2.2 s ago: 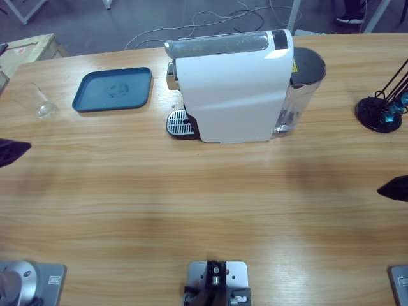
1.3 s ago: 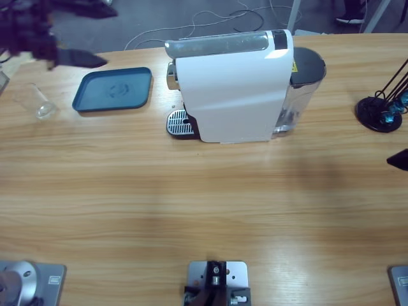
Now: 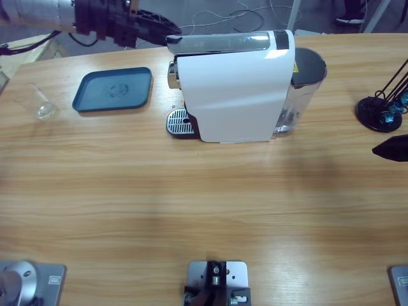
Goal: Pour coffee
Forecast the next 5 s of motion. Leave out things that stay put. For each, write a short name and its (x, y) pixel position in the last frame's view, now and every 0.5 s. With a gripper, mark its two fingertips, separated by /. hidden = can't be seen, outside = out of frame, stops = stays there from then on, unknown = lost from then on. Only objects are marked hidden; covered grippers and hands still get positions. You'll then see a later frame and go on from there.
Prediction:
silver coffee machine lid: (218, 43) (263, 16) (266, 14) stops
orange coffee capsule: hidden hidden hidden hidden hidden hidden hidden hidden hidden (281, 32) (179, 15)
left gripper: (178, 41)/(182, 31) outside (84, 96)/(59, 79) (79, 134)/(47, 109) (80, 135)/(49, 109) (84, 139)/(54, 112) (88, 143)/(58, 115) (91, 145)/(62, 116) (92, 147)/(63, 117) (84, 150)/(55, 117) (78, 156)/(50, 120)
right gripper: (372, 150)/(407, 108) (375, 130)/(407, 92) outside outside outside outside outside outside outside (279, 57)/(287, 30) (186, 40)/(186, 14)

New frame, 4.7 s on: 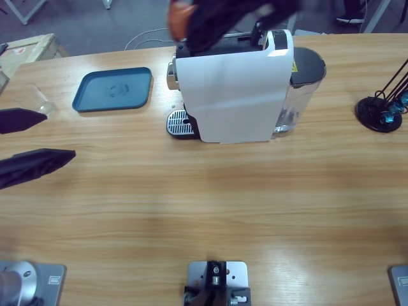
silver coffee machine lid: (266, 14) (266, 14) (266, 14) (266, 14) (266, 14) (266, 14) (266, 14) (254, 14) (233, 16) (221, 29) (214, 37)
orange coffee capsule: (182, 21) (177, 11) (185, 27) (189, 36) hidden hidden hidden hidden hidden hidden hidden
left gripper: (76, 153)/(48, 117) (79, 159)/(51, 123) (83, 166)/(54, 130) (84, 168)/(55, 132) (85, 170)/(56, 135) (85, 170)/(57, 136) (82, 169)/(54, 135) (82, 169)/(54, 135) (78, 168)/(51, 134) stops
right gripper: (191, 52)/(191, 22) (182, 31)/(182, 8) (190, 46)/(188, 22) (193, 54)/(191, 30) (195, 60)/(193, 39) (187, 72)/(182, 36) (308, 18)/(309, 5) outside outside outside (195, 41)/(189, 19)

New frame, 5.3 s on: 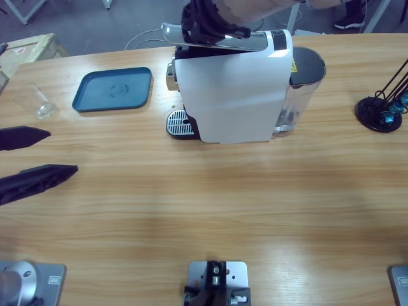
clear glass cup: (35, 101) (35, 101) (35, 101) (35, 101) (35, 101) (35, 101) (35, 101) (36, 101) (48, 103) (82, 111) (140, 111)
left gripper: (78, 168)/(51, 134) (78, 168)/(51, 134) outside outside outside outside (43, 99)/(14, 91) (50, 99)/(23, 91) (63, 100)/(39, 92) (97, 111)/(74, 102) (152, 122)/(141, 95)

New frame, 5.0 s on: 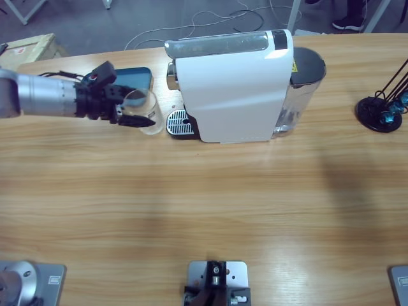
clear glass cup: (144, 111) (161, 110) (170, 110) stops
left gripper: (156, 123)/(145, 94) (171, 121)/(164, 94) (182, 122)/(175, 93) (187, 124)/(178, 92) (147, 114)/(128, 85) (114, 107)/(87, 81) (113, 113)/(86, 88) (112, 119)/(84, 95) (111, 125)/(84, 101) (112, 126)/(85, 102) (113, 128)/(86, 103)

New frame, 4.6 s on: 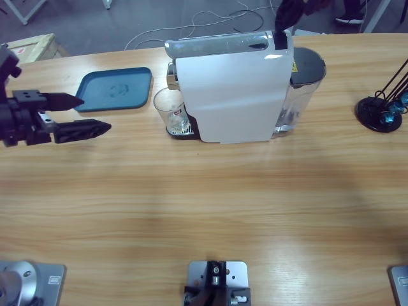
left gripper: (112, 126)/(85, 102) (113, 128)/(86, 104) (113, 132)/(87, 107) (113, 134)/(87, 109) (113, 138)/(88, 113) (113, 143)/(88, 117) (112, 147)/(88, 120) (108, 151)/(85, 123) (105, 155)/(83, 126) stops
right gripper: (278, 32)/(276, 28) outside outside outside outside outside (362, 117)/(372, 105) (371, 143)/(387, 117) (380, 169)/(402, 129) (384, 181)/(407, 134) (384, 181)/(407, 135)

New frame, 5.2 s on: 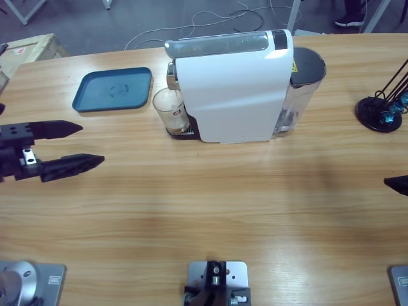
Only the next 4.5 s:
clear glass cup: (172, 111) (172, 111) (172, 111) (172, 111) (172, 111) (172, 111) (170, 105) (143, 110) (125, 95) (108, 79)
left gripper: (105, 157)/(84, 128) (102, 126)/(75, 95) (135, 106)/(117, 74) (162, 109)/(151, 78) (172, 112)/(162, 82) (179, 116)/(168, 85) (184, 112)/(173, 85) (157, 116)/(147, 93) (139, 96)/(124, 81) (120, 76)/(101, 68)
right gripper: (384, 181)/(407, 135) (383, 181)/(407, 135) (378, 182)/(407, 136) (374, 183)/(406, 136) (374, 184)/(406, 136) (374, 184)/(406, 136) (374, 184)/(406, 136) (374, 184)/(406, 136) (372, 184)/(404, 137) (370, 184)/(403, 138)

